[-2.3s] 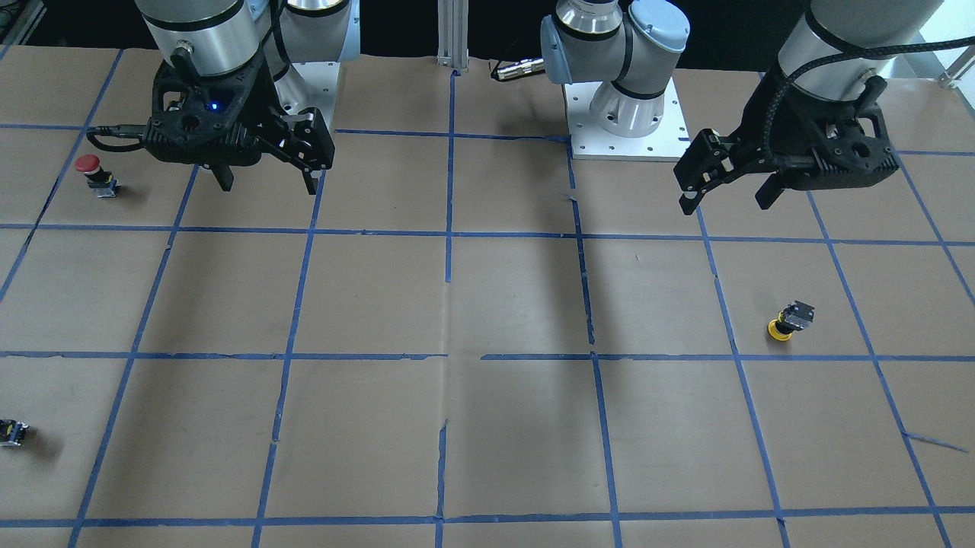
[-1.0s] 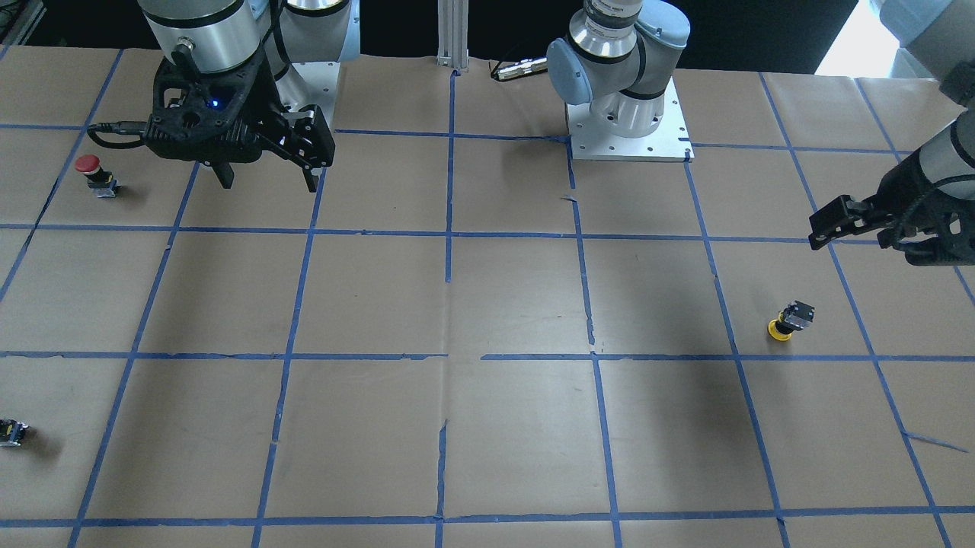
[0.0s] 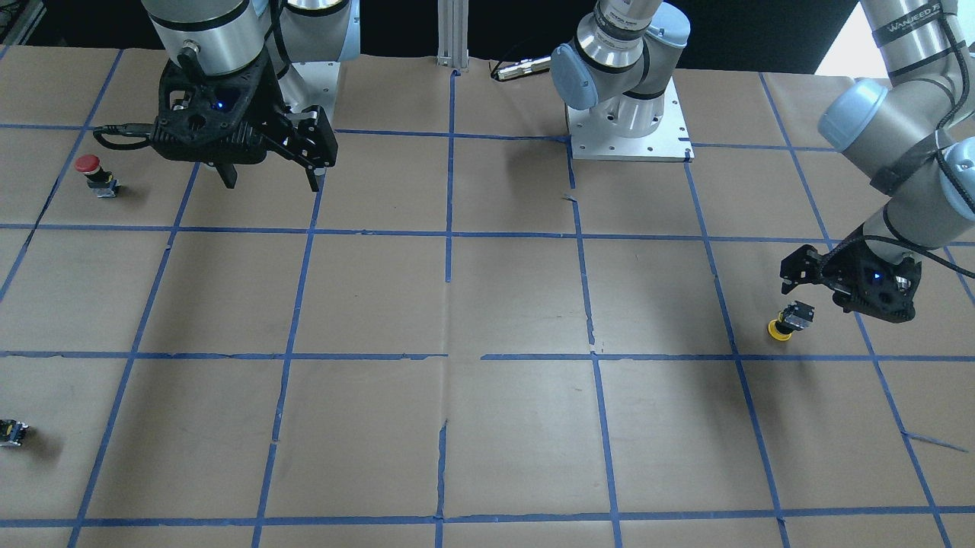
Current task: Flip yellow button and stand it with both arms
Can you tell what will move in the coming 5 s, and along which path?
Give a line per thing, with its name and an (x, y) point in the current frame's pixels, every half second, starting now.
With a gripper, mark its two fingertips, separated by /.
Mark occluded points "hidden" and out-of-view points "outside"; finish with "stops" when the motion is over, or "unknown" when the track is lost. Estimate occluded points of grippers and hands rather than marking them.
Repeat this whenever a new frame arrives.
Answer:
yellow push button: (791, 320) (791, 320) (791, 320) (791, 320) (790, 320) (790, 320) (789, 320) (791, 318) (712, 295) (625, 269) (545, 236)
robot's left gripper: (841, 306)/(785, 290) (833, 319)/(782, 296) (822, 321)/(773, 299) (821, 323)/(774, 304) (820, 324)/(772, 308) (815, 327)/(768, 314) (799, 325)/(777, 319) (803, 325)/(779, 318) (759, 328)/(738, 320) (641, 307)/(627, 295) (559, 247)/(555, 228)
robot's right gripper: (314, 186)/(237, 183) (313, 187)/(237, 183) (313, 187)/(236, 183) (312, 187)/(235, 184) (311, 187)/(234, 183) (312, 187)/(235, 183) (312, 187)/(235, 184) (312, 187)/(235, 184) (311, 188)/(234, 184) (309, 187)/(232, 184) (274, 189)/(194, 189)

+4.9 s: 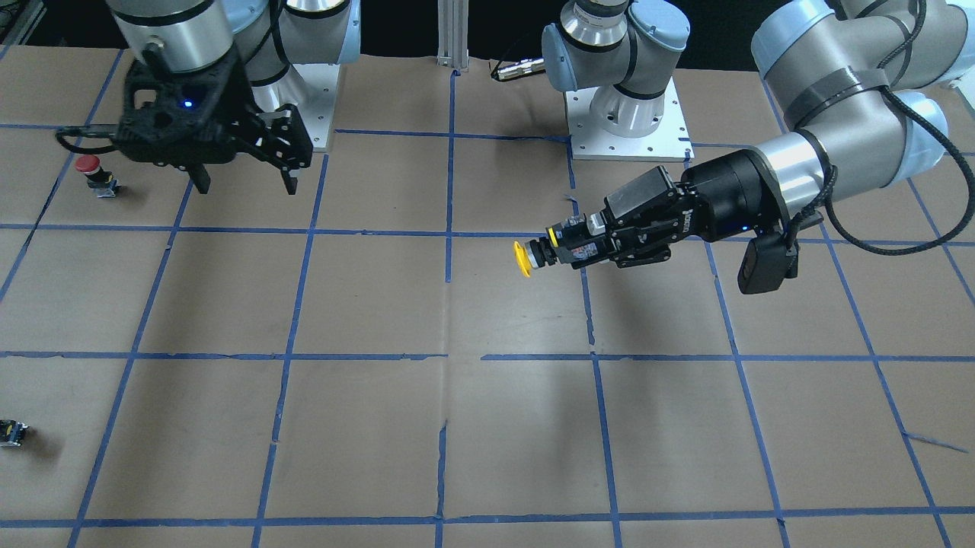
yellow push button: (554, 248) (501, 184) (451, 124) (437, 112) (425, 102) stops
robot's left gripper: (569, 261)/(563, 244) (493, 183)/(492, 159) (457, 140)/(459, 113) (436, 122)/(439, 94) (434, 123)/(438, 95) (435, 128)/(439, 100) (435, 129)/(439, 101) (435, 128)/(439, 99) stops
robot's right gripper: (291, 188)/(212, 187) (151, 164)/(96, 162) (135, 117)/(154, 138) (222, 88)/(252, 121) (326, 55)/(333, 93) (350, 50)/(351, 91) (379, 67)/(374, 108) (399, 79)/(389, 122) (397, 74)/(386, 121) (402, 81)/(397, 104) (400, 81)/(395, 104)

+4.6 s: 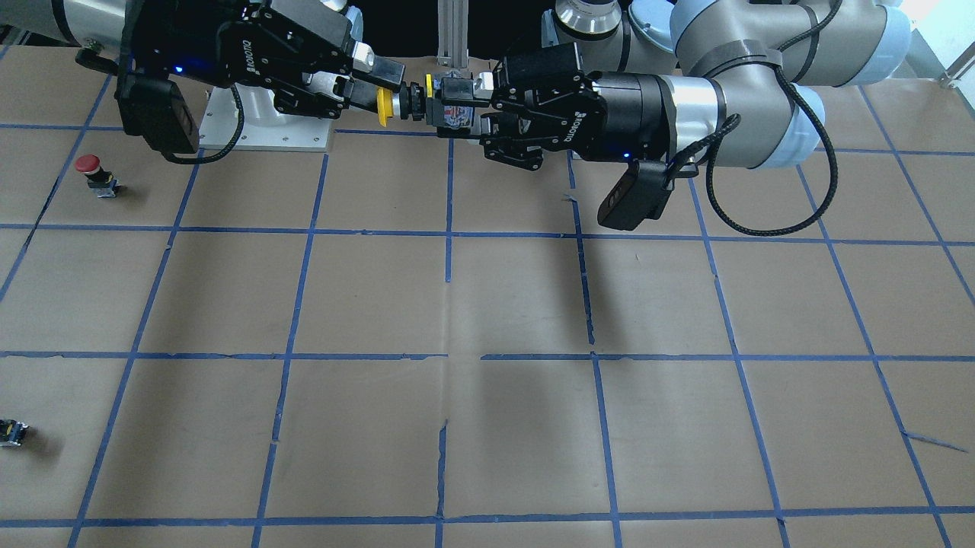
yellow push button: (425, 102) (424, 101) (399, 141) (317, 179) (223, 216) (149, 240) (76, 263) (53, 274) (49, 280) stops
robot's left gripper: (434, 123)/(438, 93) (438, 130)/(444, 85) (451, 151)/(460, 90) (499, 206)/(492, 161) (559, 265)/(530, 245) (655, 301)/(605, 305) (735, 252)/(672, 261) (750, 214)/(680, 216) (771, 212)/(695, 209) stops
robot's right gripper: (402, 81)/(396, 104) (400, 79)/(395, 103) (388, 112)/(377, 130) (333, 161)/(312, 168) (229, 205)/(202, 200) (137, 238)/(112, 224) (74, 256)/(52, 243) (61, 272)/(39, 262) (57, 273)/(33, 264) (68, 280)/(28, 265) (45, 274)/(2, 259)

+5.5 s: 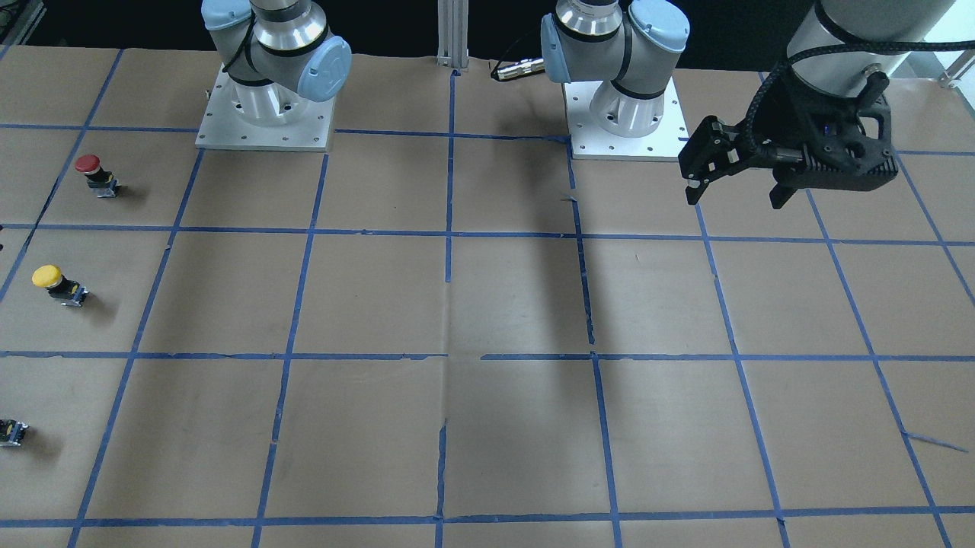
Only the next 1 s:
robot's right gripper: outside (54, 237)/outside (210, 229)/(119, 227)

